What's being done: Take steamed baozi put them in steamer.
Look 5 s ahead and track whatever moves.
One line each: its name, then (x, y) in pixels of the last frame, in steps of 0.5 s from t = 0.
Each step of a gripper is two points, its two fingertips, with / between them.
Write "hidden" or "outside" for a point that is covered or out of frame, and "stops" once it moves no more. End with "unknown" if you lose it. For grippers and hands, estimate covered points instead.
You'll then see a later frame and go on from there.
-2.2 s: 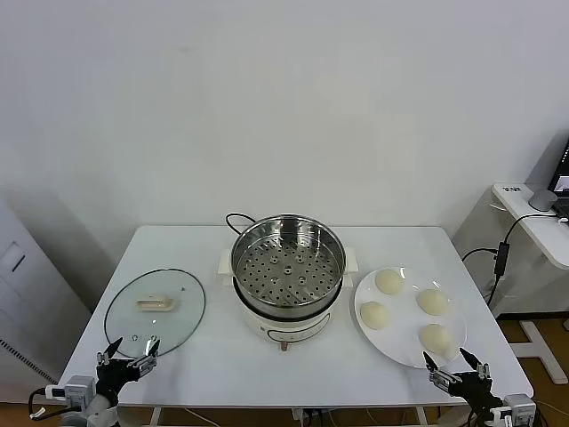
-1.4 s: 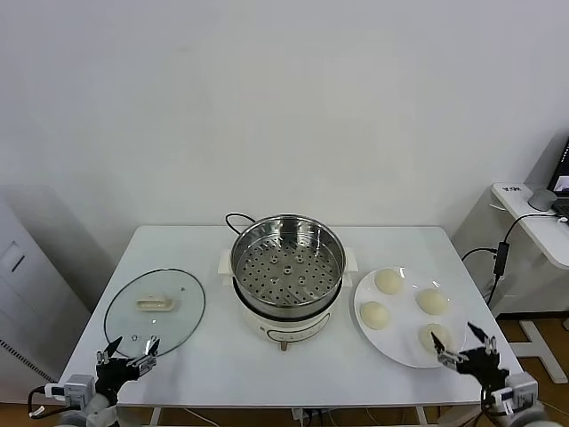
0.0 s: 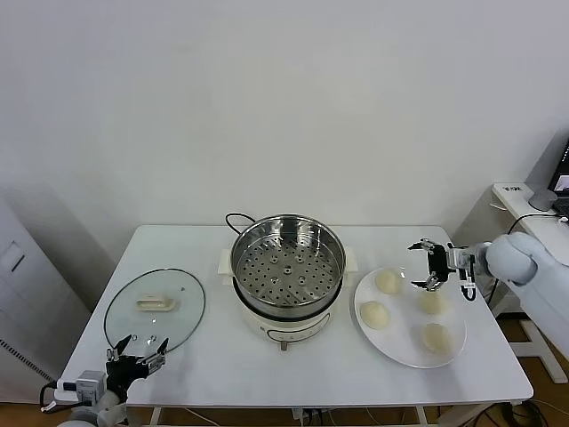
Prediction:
white baozi: (389, 281) (389, 281) (389, 281) (388, 279) (385, 270) (373, 233) (338, 211) (304, 217) (297, 232) (290, 247) (289, 247)
robot's left gripper: (130, 338)/(165, 340) (133, 338)/(168, 341) (135, 338)/(170, 340) (139, 338)/(173, 341) (139, 339)/(173, 341) (141, 338)/(176, 341) (145, 341)/(179, 345) stops
robot's right gripper: (411, 252)/(414, 284) (401, 262)/(409, 292) (389, 267)/(397, 296) (388, 270)/(394, 291) (388, 263)/(394, 281) (368, 217)/(380, 236) (326, 202)/(344, 216) (292, 218)/(312, 226) (283, 238)/(303, 244) (282, 246)/(304, 252) (279, 233)/(310, 241)

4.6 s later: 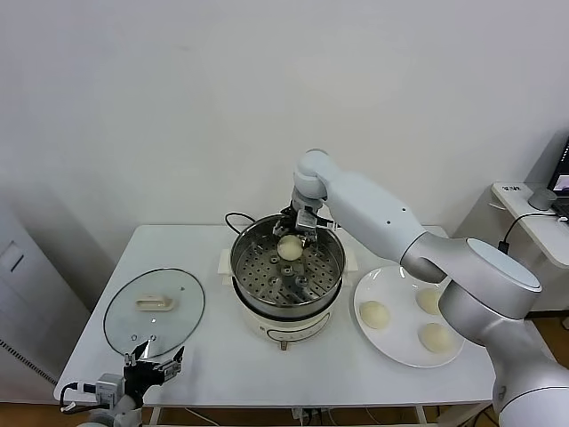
white baozi: (374, 314) (374, 314) (374, 314) (374, 314) (374, 314) (374, 314) (374, 314) (377, 302) (377, 273) (350, 244) (311, 250)
robot's right gripper: (278, 245)/(305, 251) (288, 227)/(320, 236) (341, 222)/(373, 241) (383, 247)/(402, 277) (381, 275)/(395, 305) (374, 297)/(386, 326) (372, 306)/(380, 328) (375, 305)/(381, 320) (379, 261)/(385, 277) (344, 231)/(348, 247) (297, 236)/(299, 252)

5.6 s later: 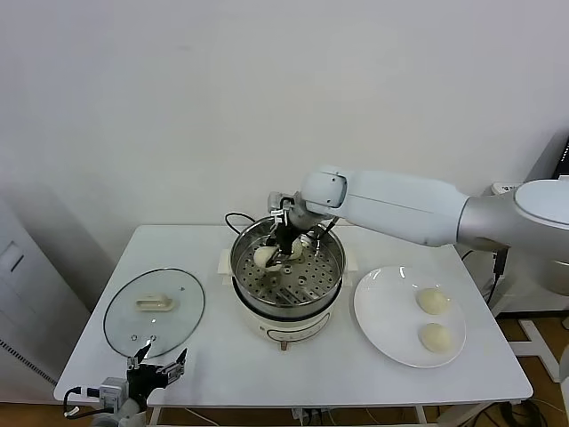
white baozi: (267, 258) (262, 264) stops
white baozi: (436, 338) (436, 338) (436, 338) (436, 338) (436, 338) (436, 338) (436, 338) (435, 338) (433, 336) (405, 276) (339, 239)
robot's right gripper: (270, 253)/(270, 268) (264, 256)/(264, 278) (286, 235)/(287, 265) (369, 235)/(377, 266) (419, 275)/(432, 307) (430, 303)/(445, 335) (430, 318)/(446, 350) (432, 327)/(445, 352) (430, 329)/(440, 348) (404, 267)/(415, 284) (330, 227)/(344, 243)

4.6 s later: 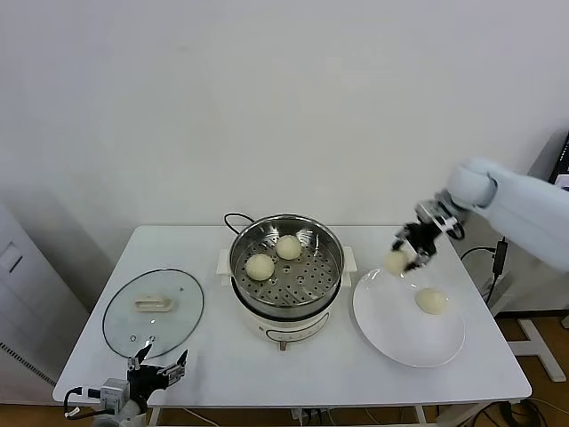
white baozi: (398, 262) (325, 234) (288, 267) (287, 287) stops
robot's right gripper: (392, 253)/(402, 270) (316, 229)/(331, 245) (280, 266)/(301, 273) (279, 289)/(299, 291) (276, 293)/(306, 295) (293, 250)/(326, 259) (368, 227)/(395, 249) (416, 246)/(436, 273) (427, 271)/(444, 299) (426, 284)/(441, 312) (430, 295)/(438, 310)

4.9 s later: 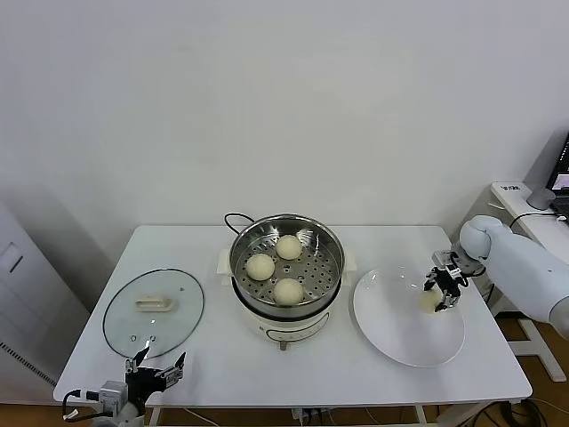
white baozi: (432, 301) (432, 295) (413, 260) (370, 241) (334, 246) (318, 259) (317, 268) stops
robot's left gripper: (148, 350)/(182, 354) (148, 351)/(182, 355) (150, 347)/(184, 352) (152, 346)/(186, 351) (150, 345)/(184, 350) (148, 345)/(182, 349) (146, 345)/(181, 349) (143, 342)/(178, 346) (143, 329)/(178, 332) (137, 316)/(173, 318) (119, 305)/(156, 313)
robot's right gripper: (429, 293)/(439, 312) (432, 291)/(438, 303) (412, 253)/(417, 267) (364, 229)/(366, 243) (329, 235)/(330, 248) (322, 254)/(323, 268) (321, 252)/(322, 280) (323, 230)/(319, 258) (342, 187)/(325, 210) (385, 182)/(358, 194) (433, 228)/(402, 232)

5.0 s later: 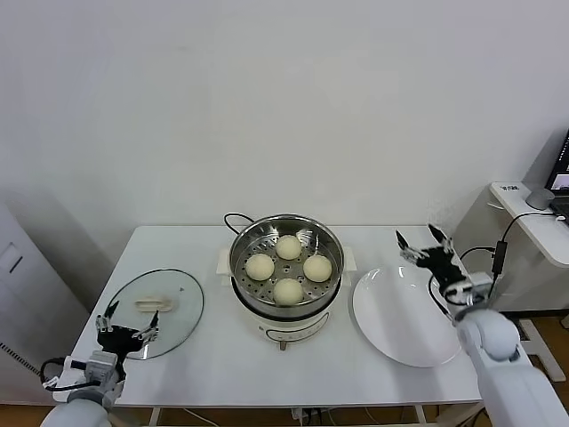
glass lid with cream handle: (154, 313) (154, 313) (154, 313) (154, 313) (153, 311) (147, 298) (142, 282) (160, 262) (198, 251) (230, 249) (253, 253)
robot's left gripper: (119, 305)/(156, 313) (110, 292)/(135, 311) (133, 295)/(143, 314) (145, 288)/(150, 307) (148, 281)/(152, 295) (146, 283)/(147, 286) (140, 260)/(140, 261) (148, 234)/(149, 236) (196, 224)/(196, 226) (227, 221)/(227, 223) (253, 226)/(253, 227)
robot's right gripper: (433, 228)/(402, 232) (446, 258)/(414, 261) (444, 269)/(413, 272) (442, 275)/(411, 278) (443, 275)/(412, 278) (445, 272)/(413, 275) (449, 269)/(417, 272) (448, 264)/(416, 268) (446, 266)/(415, 270) stops

